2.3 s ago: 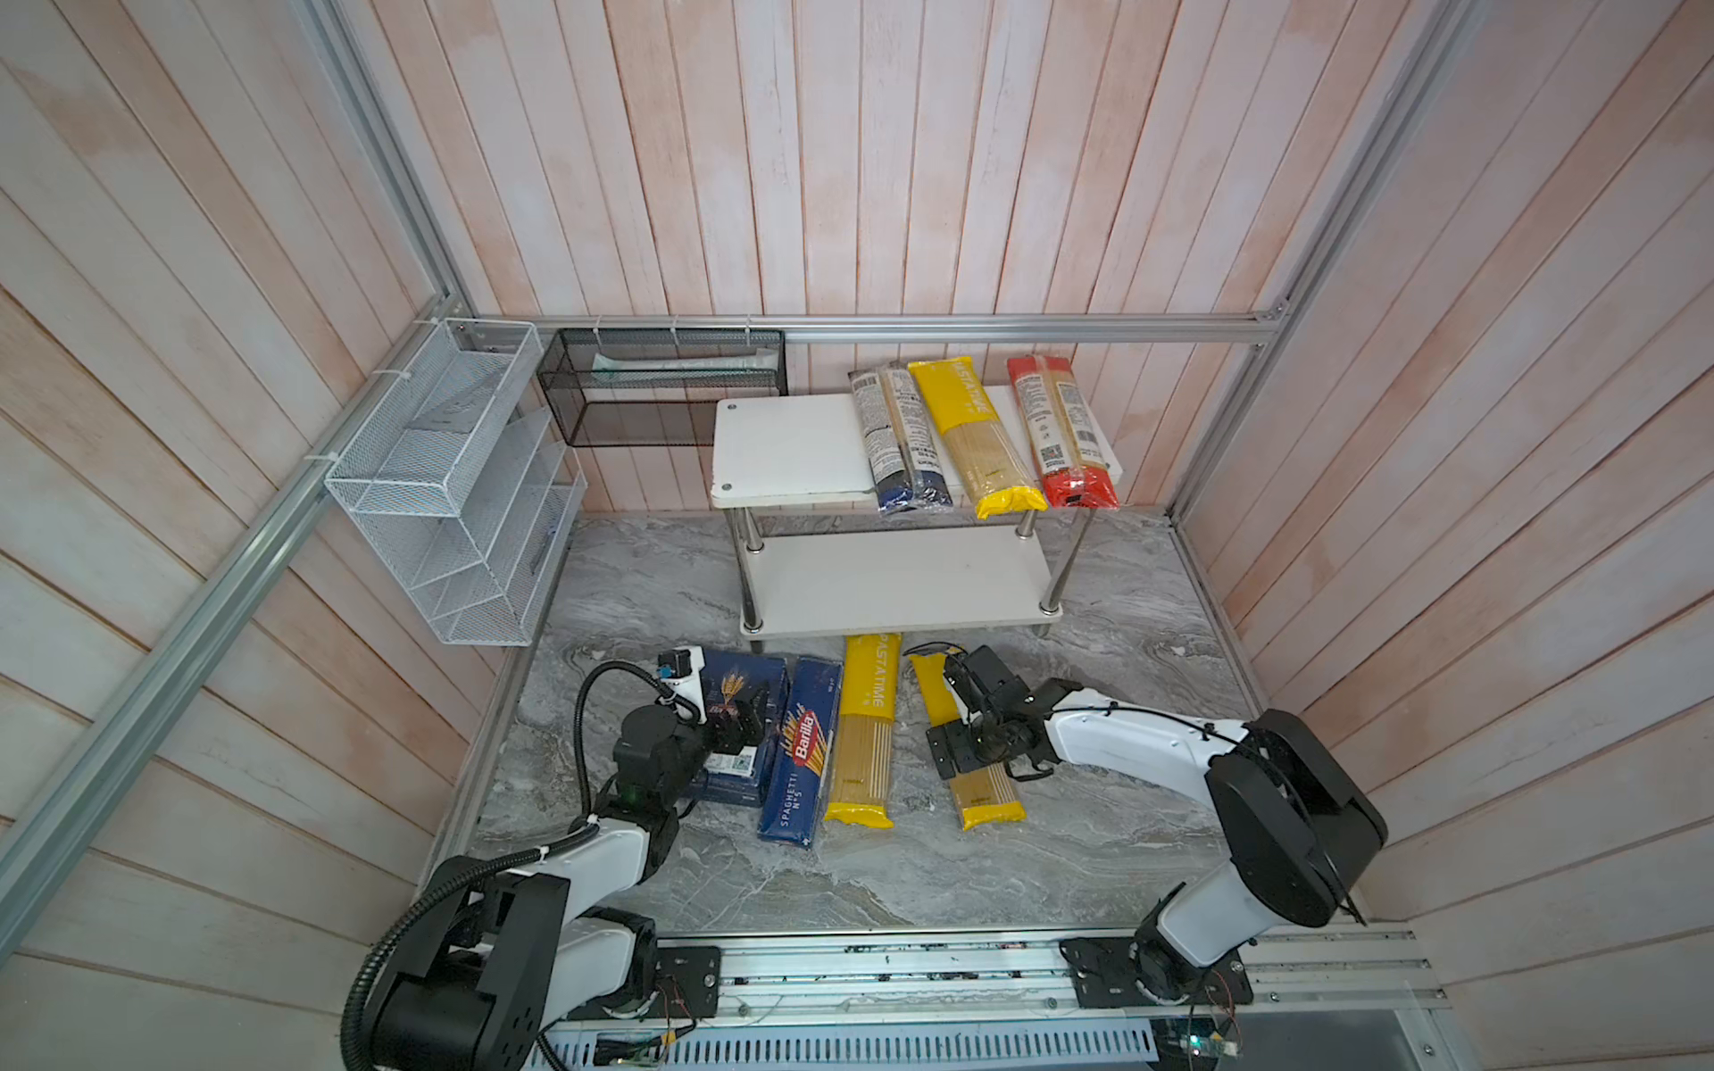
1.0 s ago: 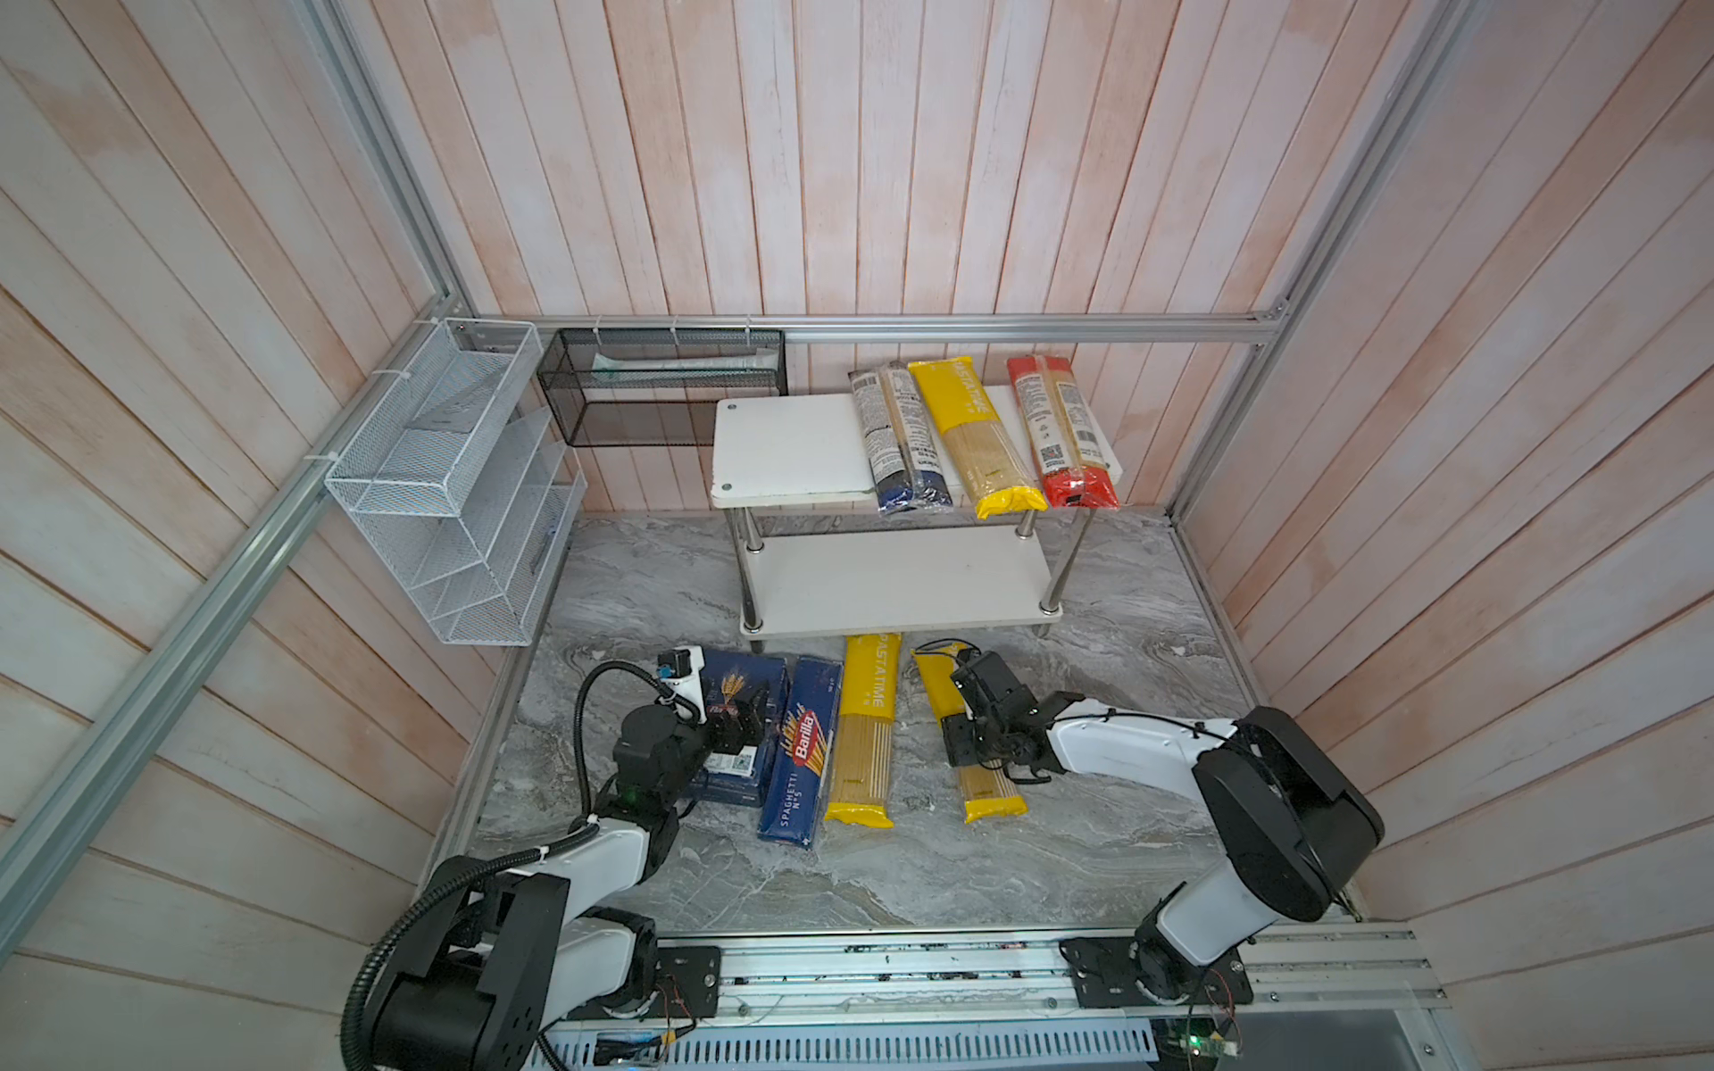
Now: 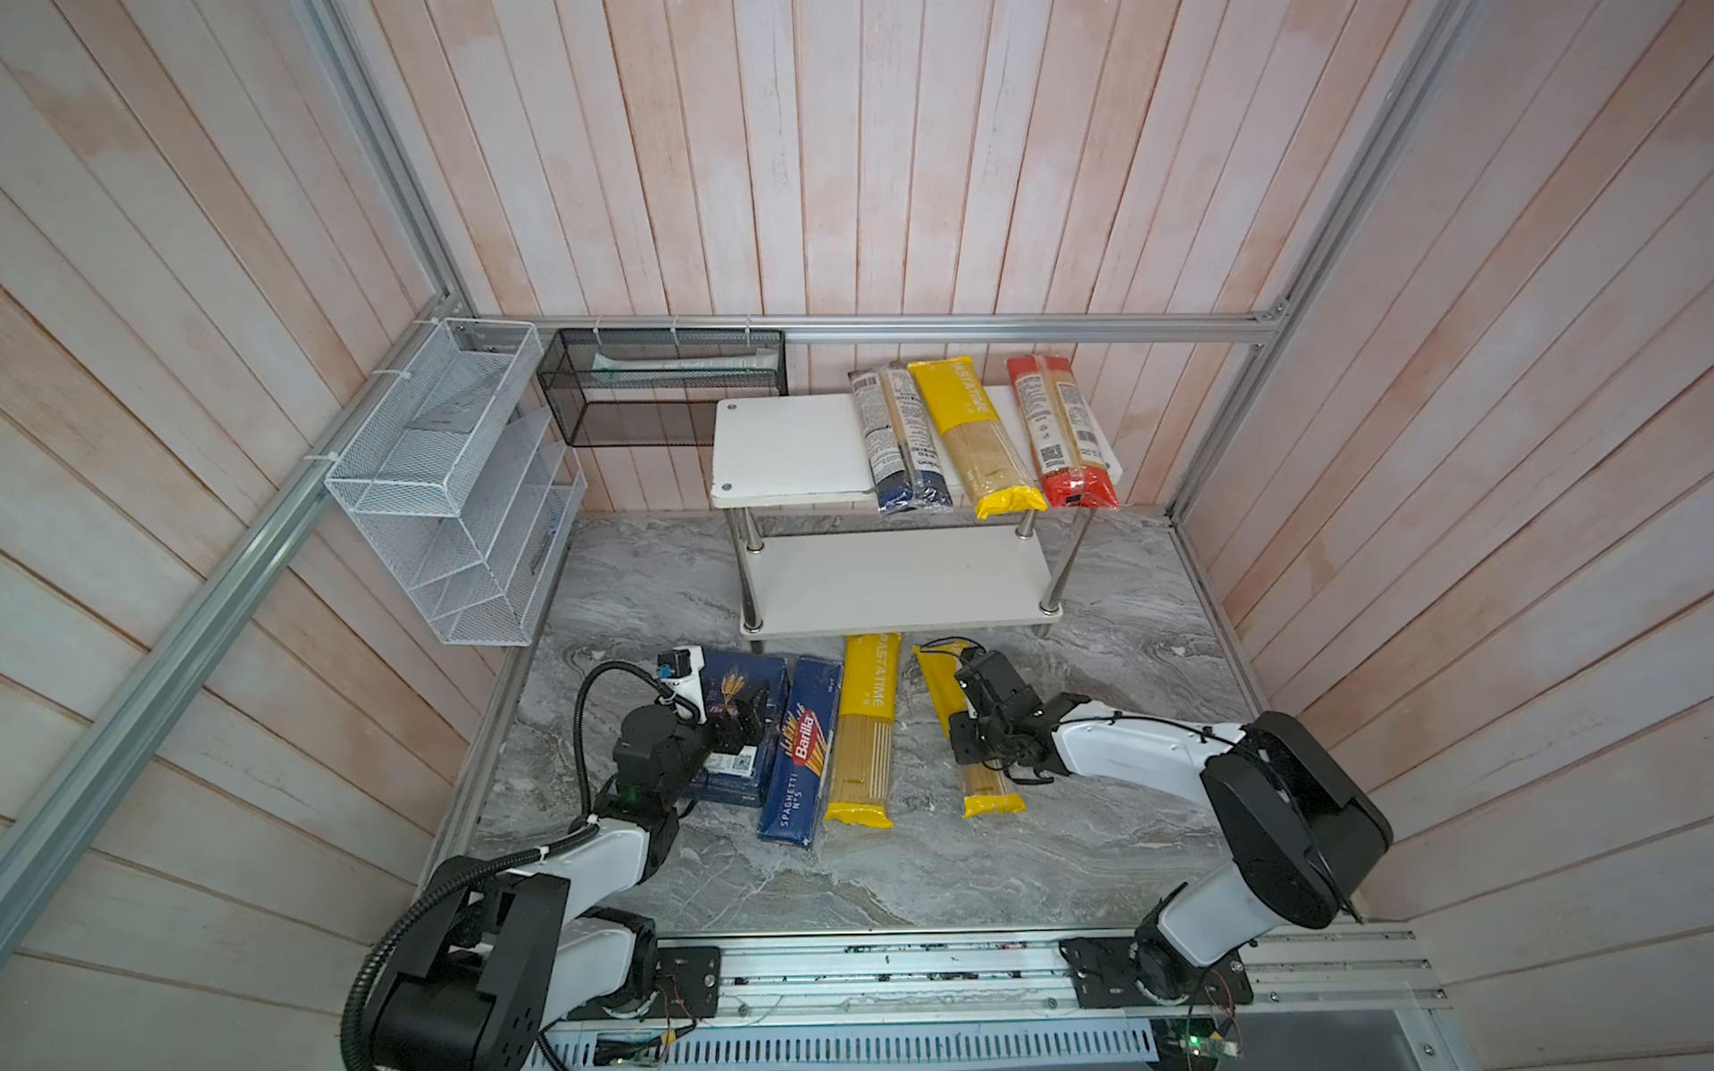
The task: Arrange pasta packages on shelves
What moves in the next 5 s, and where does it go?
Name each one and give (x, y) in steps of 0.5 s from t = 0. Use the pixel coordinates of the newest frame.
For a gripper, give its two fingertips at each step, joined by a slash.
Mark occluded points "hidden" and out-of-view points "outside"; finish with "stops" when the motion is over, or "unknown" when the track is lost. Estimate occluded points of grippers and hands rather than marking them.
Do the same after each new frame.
yellow spaghetti bag: (967, 728) (955, 717) (943, 705) (906, 690) (852, 671) (827, 626) (795, 555) (774, 494) (771, 452) (786, 429) (800, 414)
robot's right gripper: (953, 737)/(976, 733) (951, 738)/(971, 735) (942, 715)/(959, 713) (882, 700)/(896, 694) (841, 675)/(855, 666) (819, 634)/(831, 624) (790, 574)/(804, 564) (763, 503)/(778, 495) (762, 466)/(778, 459) (776, 438)/(791, 433) (787, 426)/(801, 423)

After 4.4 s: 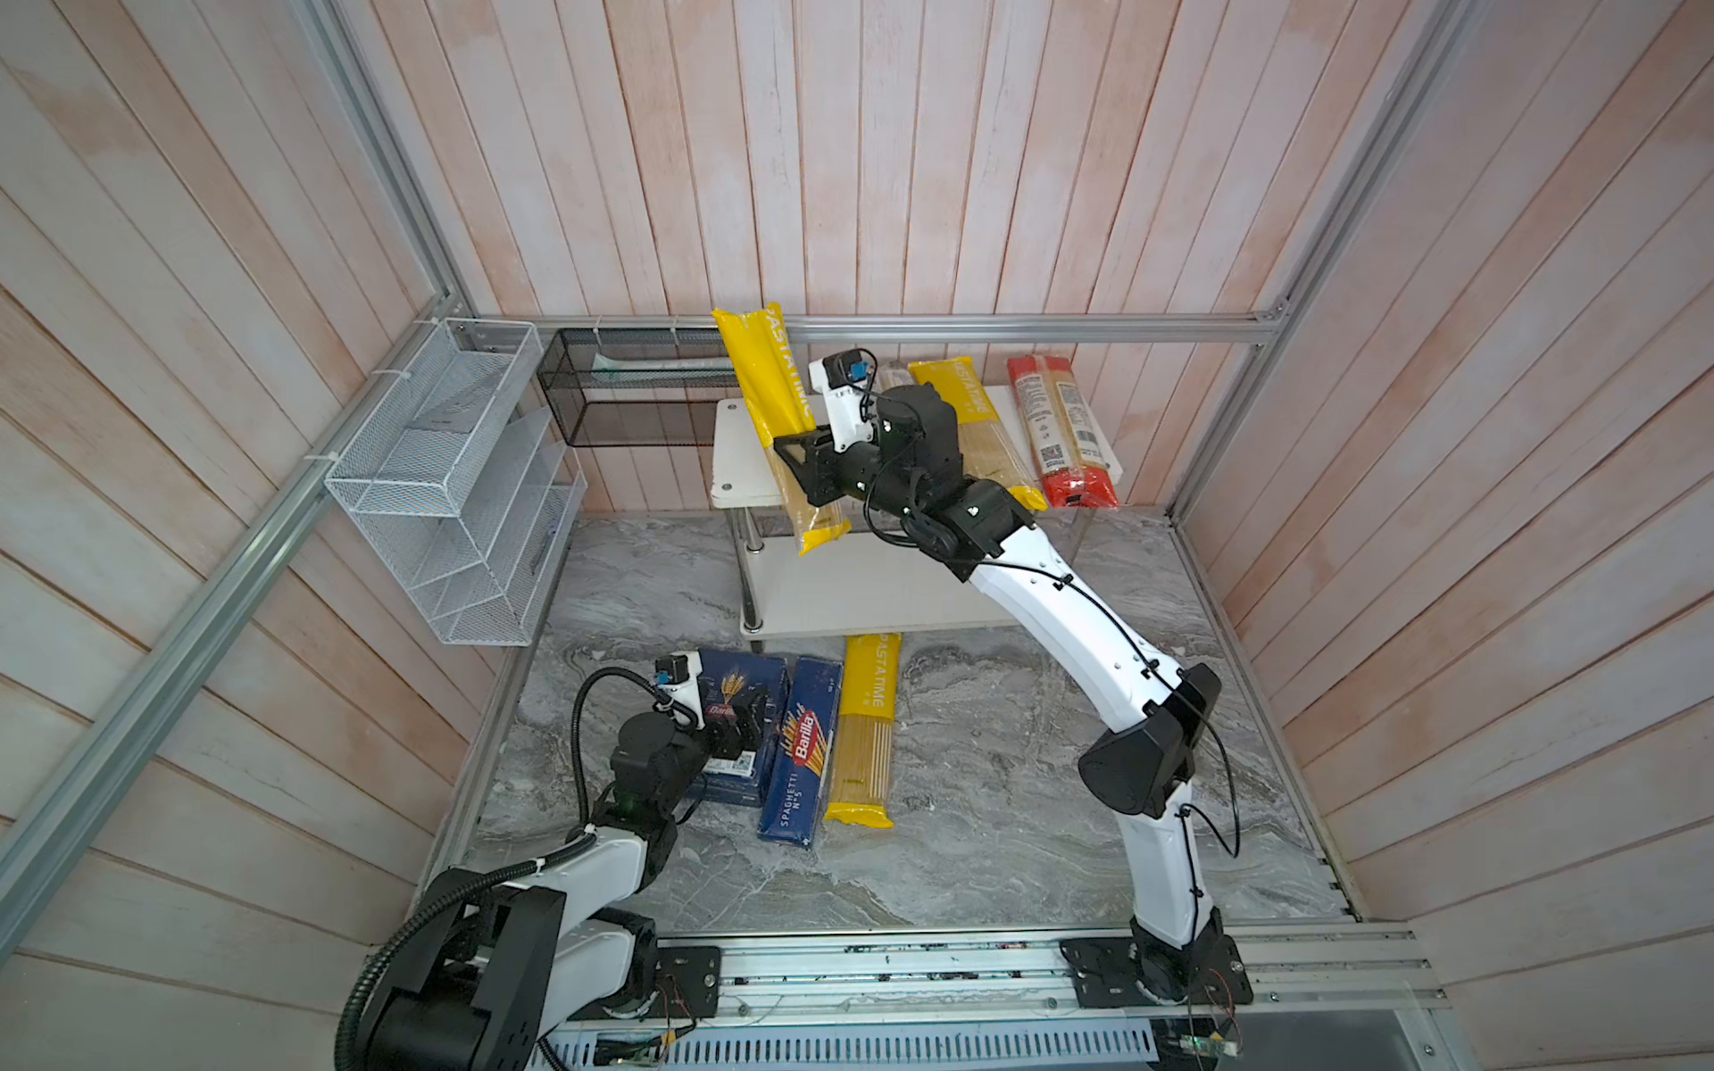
yellow spaghetti bag: (785, 431) (798, 416) (807, 406) (809, 404) (810, 431) (806, 450) (806, 450) (806, 450) (804, 450) (797, 450) (790, 451)
robot's right gripper: (774, 442)/(789, 436) (785, 428)/(799, 425) (797, 416)/(811, 416) (797, 413)/(815, 415) (809, 391)/(832, 393) (804, 426)/(830, 415) (856, 541)/(878, 522) (833, 562)/(852, 540) (812, 560)/(830, 537) (783, 550)/(801, 526) (750, 551)/(767, 527)

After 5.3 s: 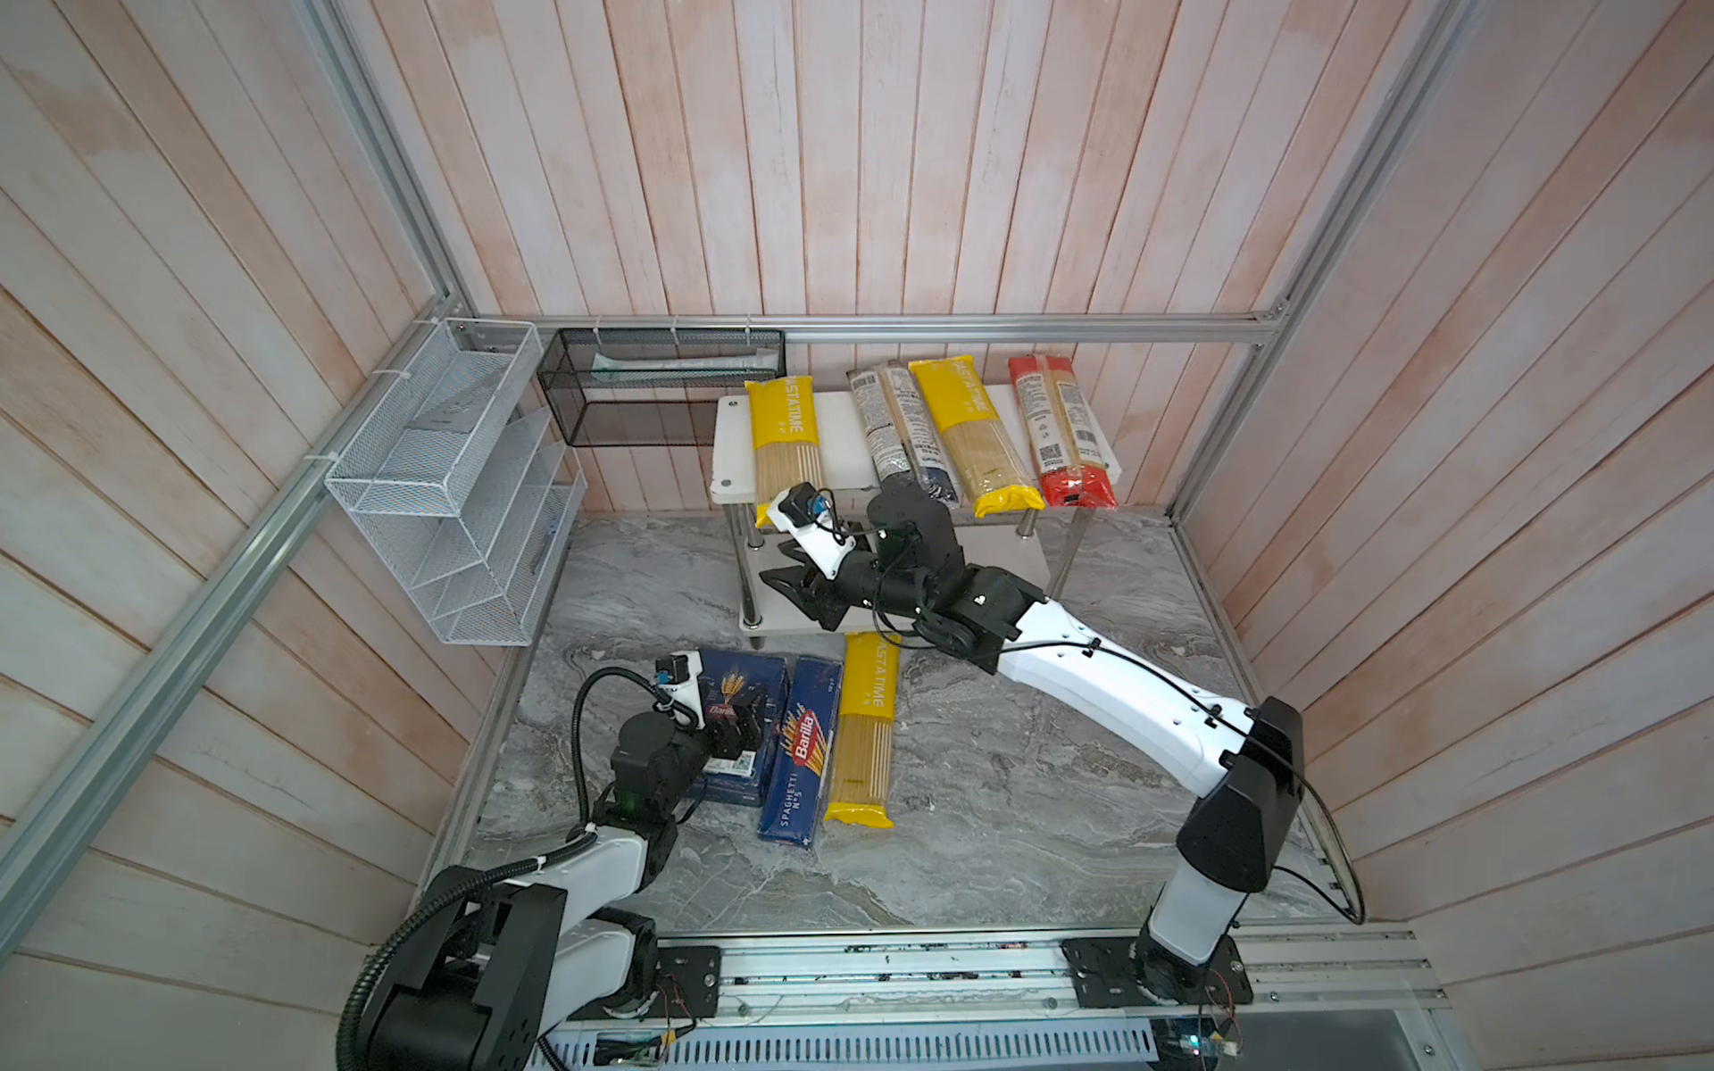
yellow spaghetti bag: (865, 728) (865, 728) (865, 728) (865, 728) (865, 728) (865, 728) (900, 728) stops
robot's left gripper: (709, 684)/(765, 688) (708, 668)/(766, 671) (699, 658)/(761, 672) stops
robot's right gripper: (761, 577)/(778, 552) (825, 628)/(845, 605) (866, 694)/(892, 676) (856, 715)/(886, 703) (851, 724)/(882, 713) (861, 733)/(892, 723) (913, 731)/(946, 724) (889, 717)/(937, 694) (882, 738)/(934, 713) stops

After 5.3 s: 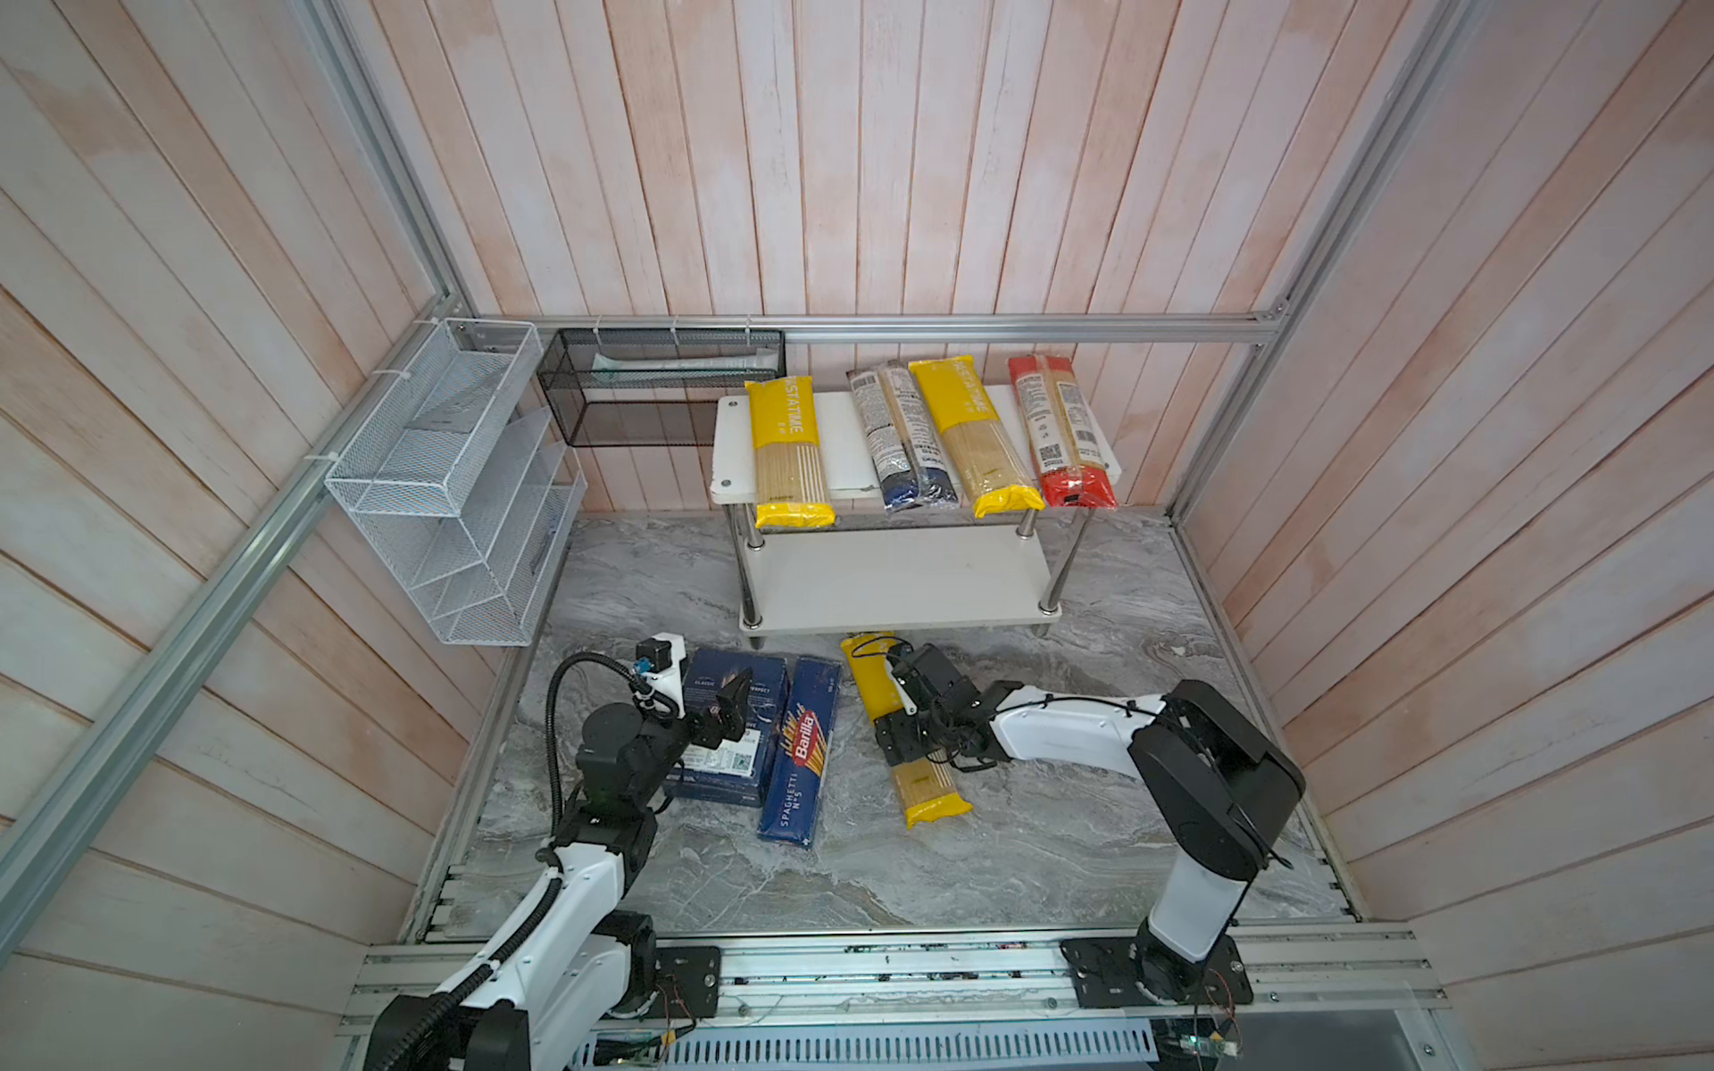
yellow spaghetti bag: (903, 728) (904, 727) (909, 727) (919, 730) (931, 730) (953, 716) (983, 690) (1011, 659) (1015, 624) (1012, 597) (1010, 581)
robot's right gripper: (880, 739)/(925, 721) (884, 736)/(921, 721) (895, 735)/(919, 725) (909, 737)/(923, 731) (925, 741)/(937, 736) (944, 724)/(955, 720) (973, 694)/(984, 692) (1005, 657)/(1017, 656) (1006, 624)/(1017, 624) (1005, 597)/(1017, 597) (1005, 581)/(1015, 581)

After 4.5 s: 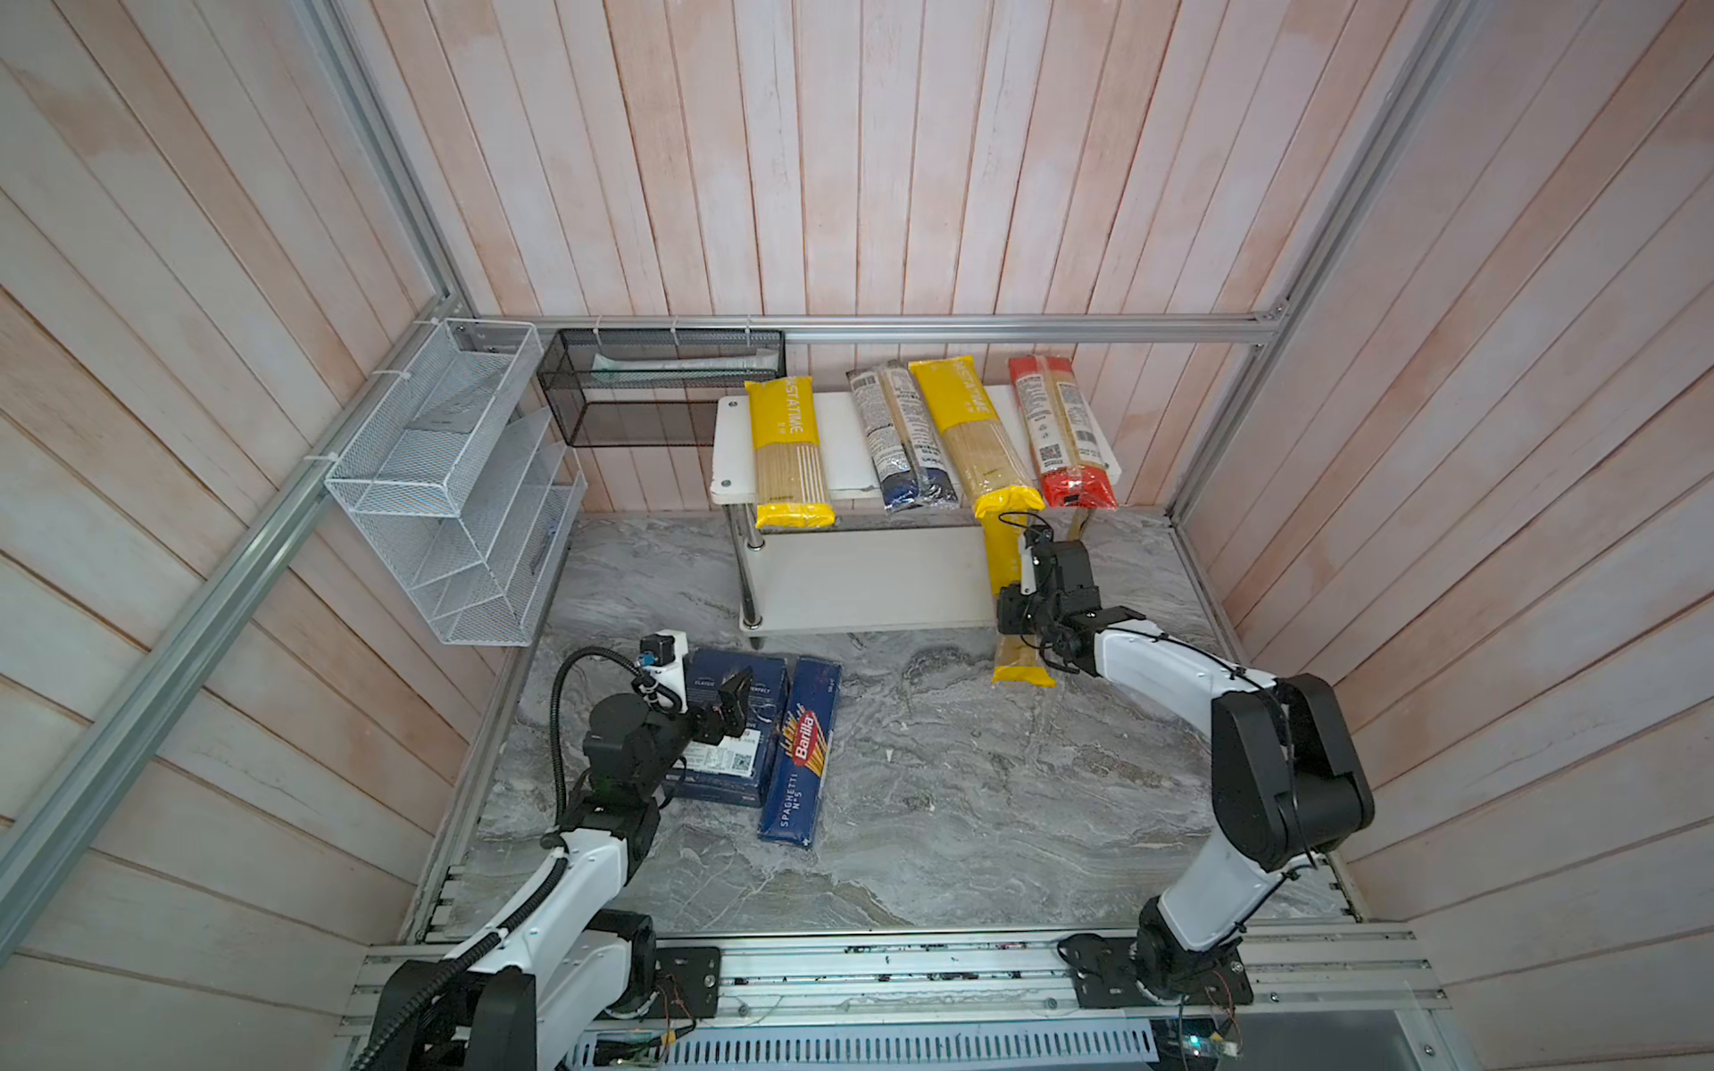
robot's right gripper: (1005, 597)/(1017, 597) (1005, 581)/(1015, 581) (1004, 577)/(1016, 577) (998, 567)/(1024, 570) (1002, 629)/(1030, 630) (988, 670)/(1014, 670) (977, 677)/(1001, 678) (981, 660)/(1005, 662) (986, 651)/(1011, 653) (976, 652)/(1001, 653) (881, 719)/(906, 712)

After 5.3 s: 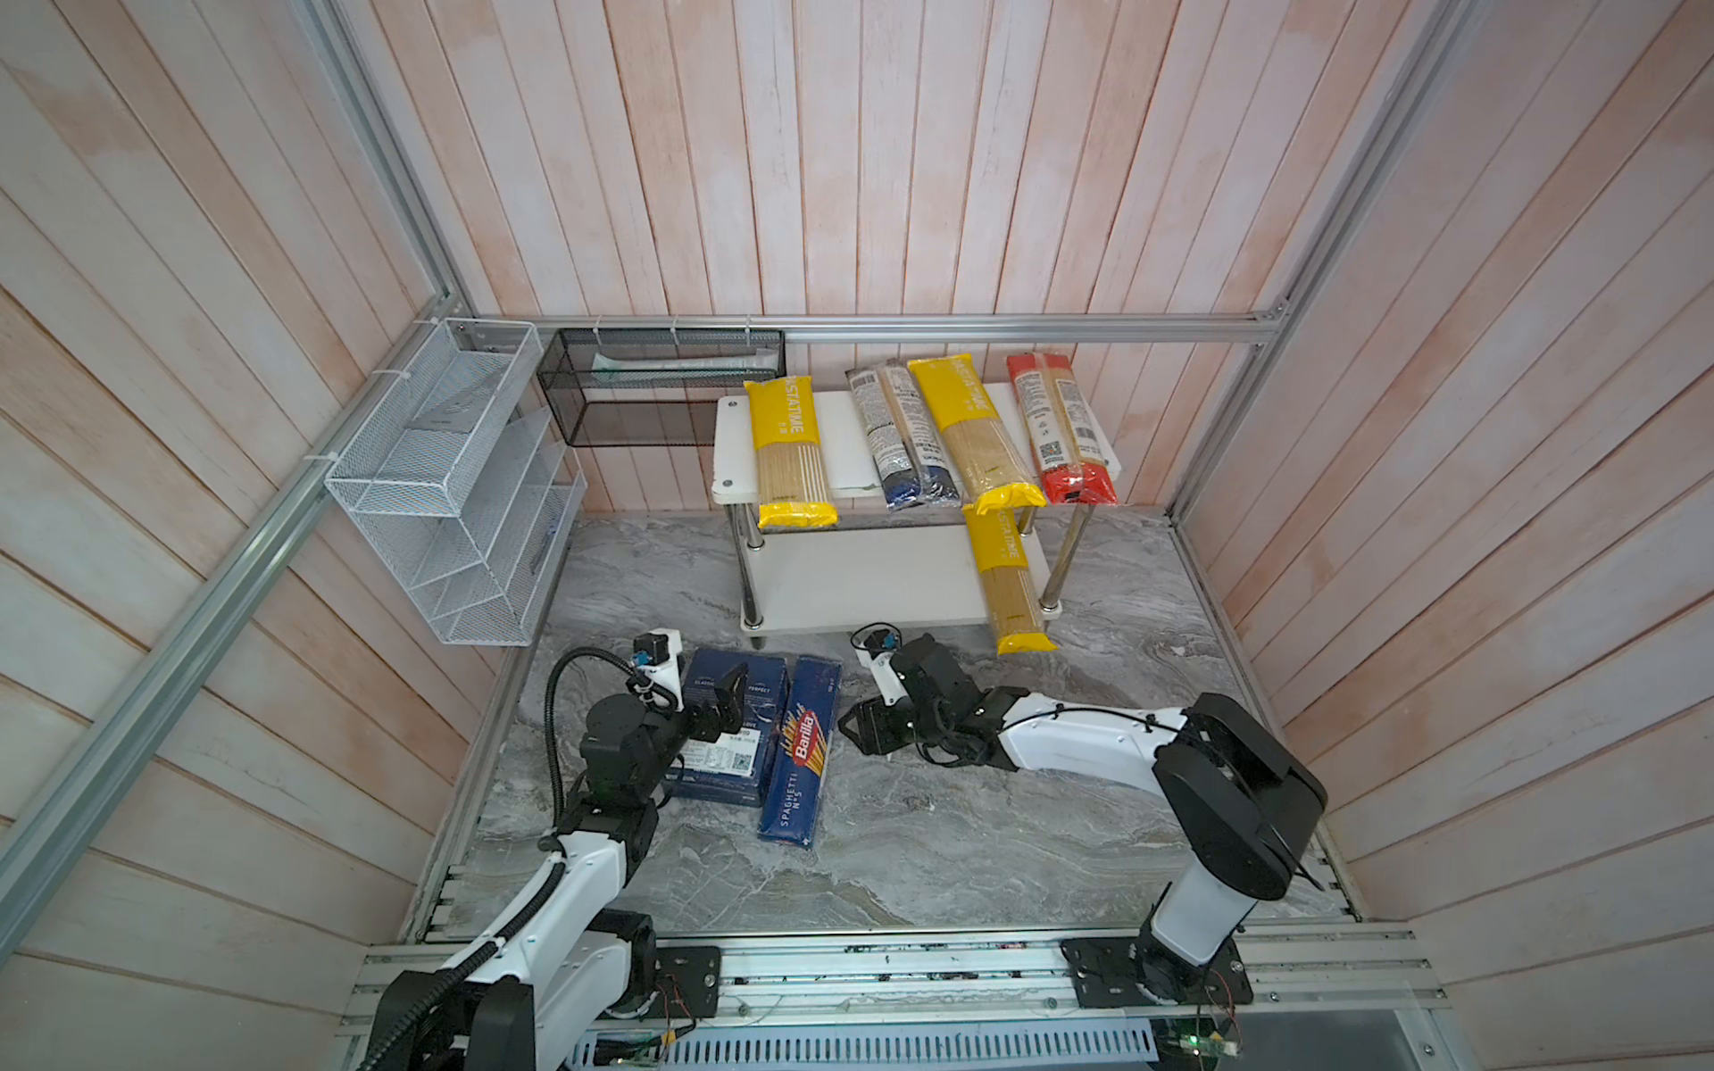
narrow blue Barilla spaghetti box: (801, 750) (801, 750) (801, 750) (811, 747) (845, 734) (871, 723) (874, 723) (876, 723) (876, 723) (876, 720) (898, 720)
robot's right gripper: (840, 726)/(869, 716) (810, 749)/(841, 735) (803, 754)/(836, 740) (817, 749)/(852, 733) (882, 715)/(919, 704) (835, 747)/(877, 728) (849, 765)/(896, 745) (872, 782)/(930, 762) (874, 782)/(928, 763) (879, 776)/(919, 761) (903, 768)/(932, 758)

